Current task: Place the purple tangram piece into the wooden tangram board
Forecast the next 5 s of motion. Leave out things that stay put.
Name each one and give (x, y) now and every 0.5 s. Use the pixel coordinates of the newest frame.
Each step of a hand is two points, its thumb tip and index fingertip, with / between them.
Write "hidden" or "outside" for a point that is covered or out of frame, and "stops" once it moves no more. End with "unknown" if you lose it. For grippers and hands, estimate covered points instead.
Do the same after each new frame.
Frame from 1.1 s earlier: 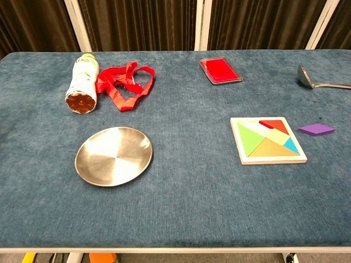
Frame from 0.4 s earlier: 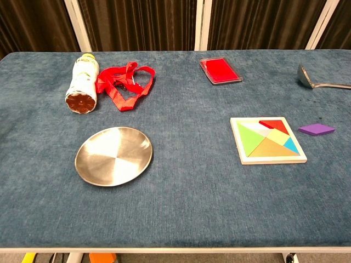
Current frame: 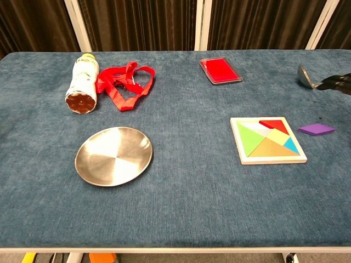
purple tangram piece: (316, 129) (316, 129) (316, 129) (321, 129) (320, 121) (301, 112) (271, 113) (261, 118) (257, 121) (252, 123) (251, 123)
robot hand: (350, 133)/(318, 88) (325, 140)/(296, 107) (321, 137)/(305, 123) (325, 136)/(314, 123) (323, 128)/(313, 114) (304, 120)/(296, 106) (274, 120)/(269, 107) (263, 125)/(259, 112) (260, 127)/(256, 115) (256, 128)/(251, 117) (255, 128)/(250, 117)

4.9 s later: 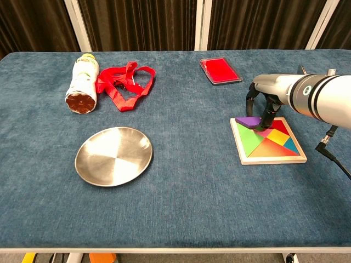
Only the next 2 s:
robot hand: (254, 128)/(250, 117) (256, 129)/(250, 117) (254, 123)/(246, 110) (241, 117)/(229, 85) (244, 122)/(233, 88)

